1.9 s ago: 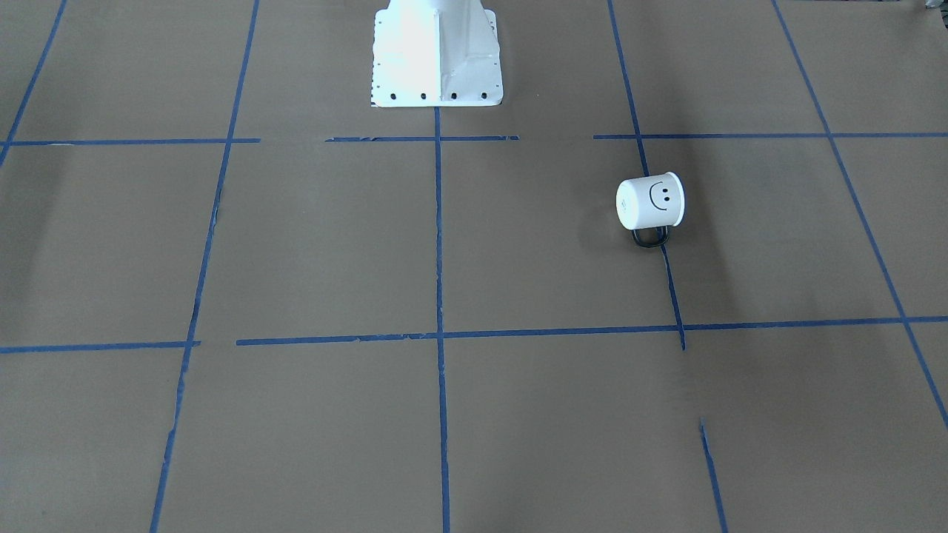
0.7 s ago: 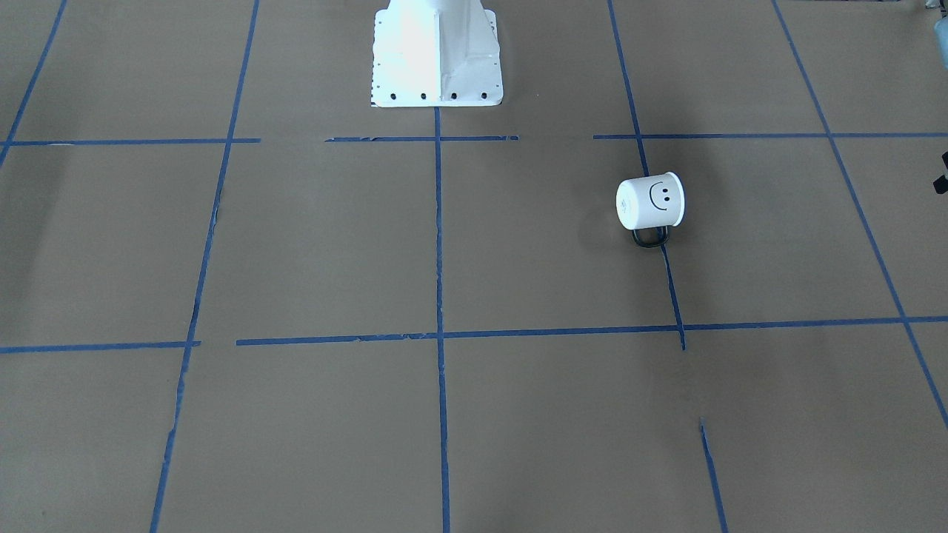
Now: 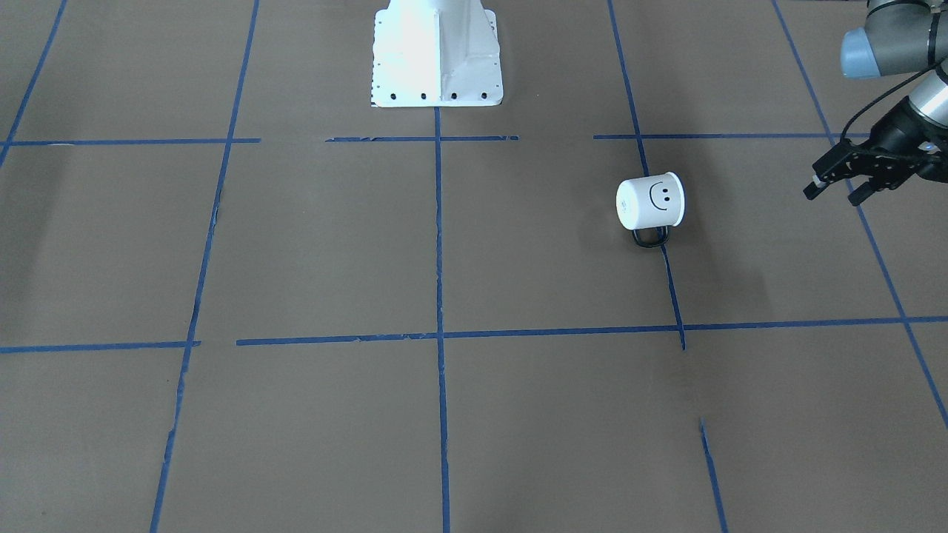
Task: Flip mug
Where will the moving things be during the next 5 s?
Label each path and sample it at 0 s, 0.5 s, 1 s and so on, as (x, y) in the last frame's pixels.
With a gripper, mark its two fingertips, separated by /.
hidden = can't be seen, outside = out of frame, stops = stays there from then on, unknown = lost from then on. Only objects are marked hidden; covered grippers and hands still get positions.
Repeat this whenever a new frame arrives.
white smiley mug with black handle: (650, 203) (650, 203) (650, 203) (649, 203) (648, 203) (638, 200) (596, 210) (536, 229) (477, 248) (464, 247) (453, 245)
robot's left gripper: (852, 202)/(809, 196) (758, 189)/(728, 183) (705, 196)/(689, 185) (674, 207)/(665, 190) (656, 204)/(652, 189) (630, 193)/(630, 192) (601, 194)/(601, 192) (538, 223)/(537, 223) (456, 258)/(453, 259) (432, 285)/(430, 286) (430, 268)/(427, 269)

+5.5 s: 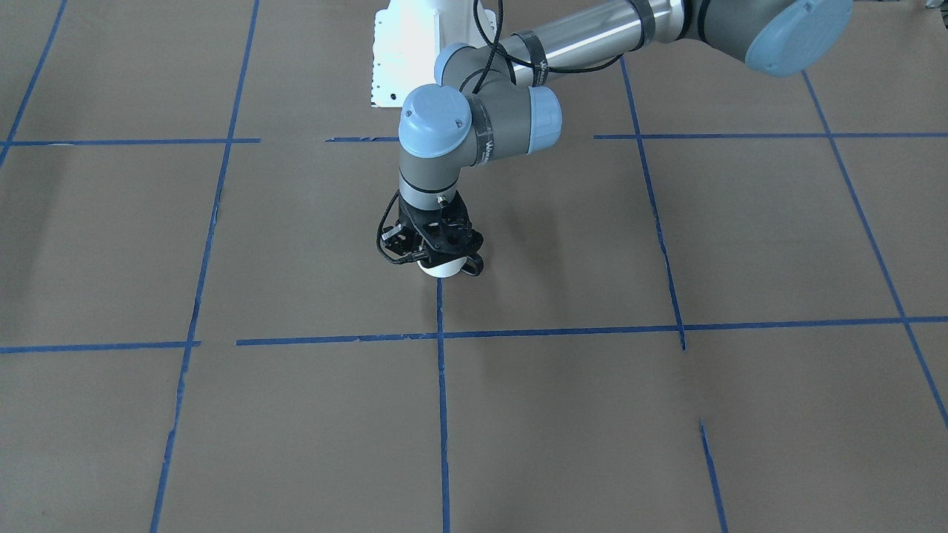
robot's left gripper: (425, 256)/(419, 258) (449, 233)/(401, 245) (537, 206)/(480, 209) (737, 241)/(676, 232) outside/(897, 213) outside/(947, 185) outside outside outside stops

